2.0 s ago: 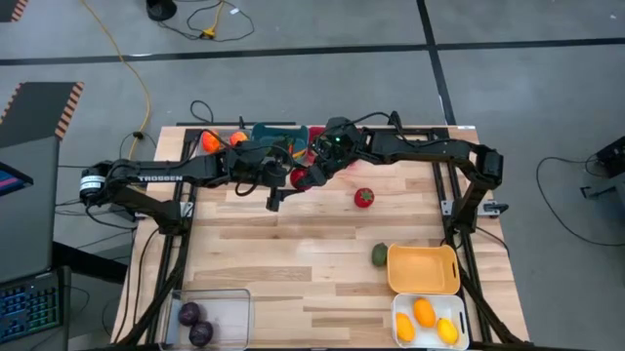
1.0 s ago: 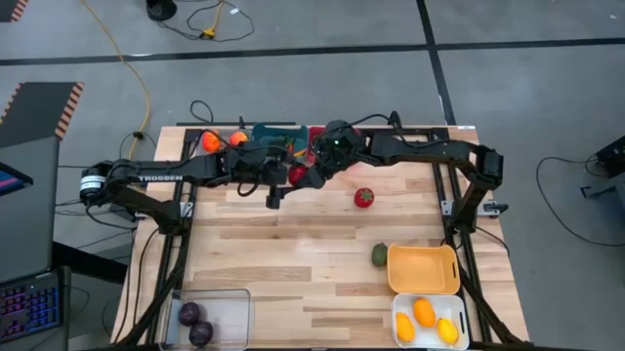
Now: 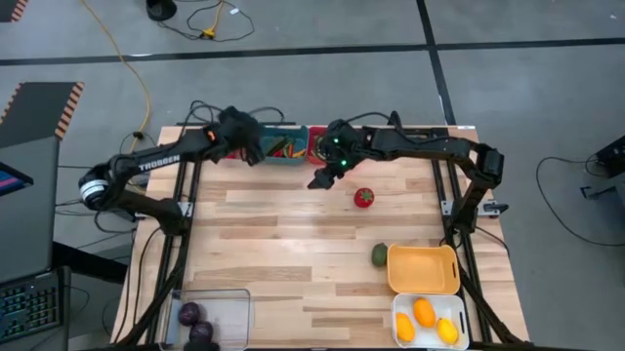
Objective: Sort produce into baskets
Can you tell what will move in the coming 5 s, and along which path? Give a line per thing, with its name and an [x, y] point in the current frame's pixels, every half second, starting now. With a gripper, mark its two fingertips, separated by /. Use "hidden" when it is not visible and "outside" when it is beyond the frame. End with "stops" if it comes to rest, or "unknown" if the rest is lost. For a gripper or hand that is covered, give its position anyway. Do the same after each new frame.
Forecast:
robot's left gripper: [252, 125]/[260, 140] [221, 125]/[234, 135] [219, 130]/[233, 139] [217, 130]/[231, 138] [216, 129]/[232, 139] [217, 128]/[233, 138] [221, 126]/[237, 136] stops
robot's right gripper: [307, 186]/[317, 176] [306, 195]/[315, 184] [306, 197]/[315, 185] [306, 197]/[315, 186] [306, 197]/[315, 186] [323, 192]/[336, 177] [353, 190]/[367, 172] [357, 198]/[371, 180] [357, 205]/[370, 187] stops

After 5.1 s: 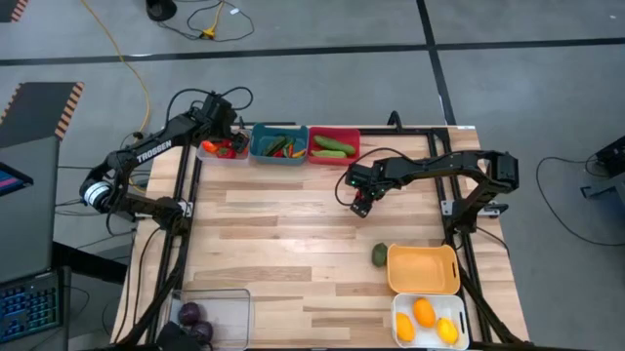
red tomato: [363, 198] [339, 189] [326, 180] [314, 170] [302, 161] [302, 161] [302, 162] [291, 157] [267, 150] [238, 147] [238, 149]
robot's left gripper: [226, 129]/[242, 139] [264, 123]/[272, 137] [296, 147]/[295, 169] [305, 153]/[304, 177] [306, 149]/[307, 173] [306, 149]/[307, 170] [305, 150]/[307, 171] [303, 152]/[304, 173] [266, 140]/[270, 158] [237, 136]/[244, 153] [231, 136]/[239, 151]
robot's right gripper: [359, 204]/[369, 191] [335, 196]/[346, 184] [312, 177]/[321, 172] [304, 165]/[312, 163] [300, 160]/[306, 158] [300, 161]/[306, 158] [299, 164]/[305, 161] [299, 166]/[306, 162] [310, 173]/[321, 170] [312, 179]/[321, 173] [312, 179]/[321, 173]

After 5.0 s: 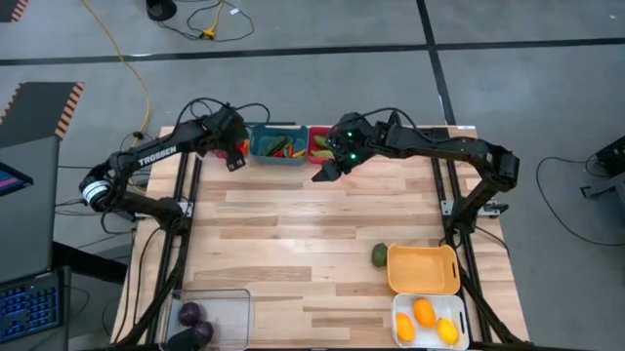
robot's left gripper: [231, 136]/[239, 151] [231, 135]/[240, 152] [230, 133]/[239, 150] [243, 145]/[249, 162] [244, 169]/[247, 179] [245, 185]/[245, 185] [241, 192]/[241, 192] [244, 195]/[244, 195] [244, 193]/[244, 193] stops
robot's right gripper: [312, 179]/[321, 173] [312, 179]/[321, 173] [312, 179]/[322, 173] [312, 180]/[322, 173] [323, 195]/[330, 183] [333, 220]/[340, 204] [350, 240]/[356, 218] [355, 255]/[359, 230] [366, 262]/[369, 236] [369, 257]/[376, 234] [375, 261]/[372, 236]

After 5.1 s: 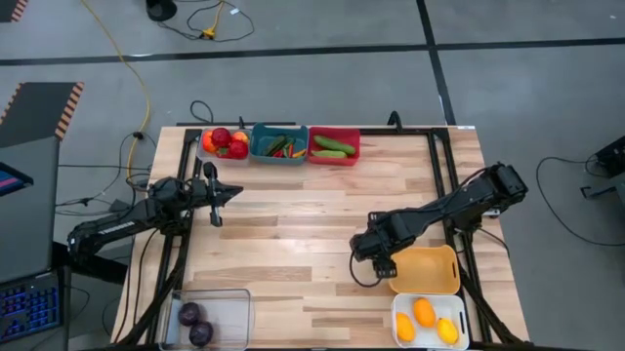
green avocado: hidden hidden hidden [380, 255] [380, 255] [380, 255] [380, 256] [379, 256] [378, 257] [385, 260] [392, 263]
robot's right gripper: [375, 262]/[372, 237] [377, 265]/[374, 241] [380, 264]/[376, 240] [377, 263]/[378, 239] [375, 263]/[379, 240] [378, 263]/[382, 239] [377, 264]/[381, 240] [377, 264]/[380, 244] [376, 263]/[379, 243] [376, 261]/[380, 239] [390, 266]/[394, 244]

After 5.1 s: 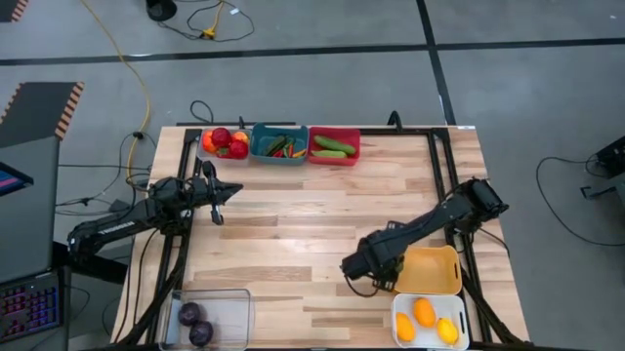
robot's right gripper: [393, 268]/[398, 246] [403, 283]/[409, 259] [404, 286]/[410, 260] [398, 274]/[403, 246] [385, 231]/[390, 208] [384, 214]/[386, 199] [389, 210]/[388, 205] [392, 206]/[392, 204] [391, 203]/[390, 201] stops

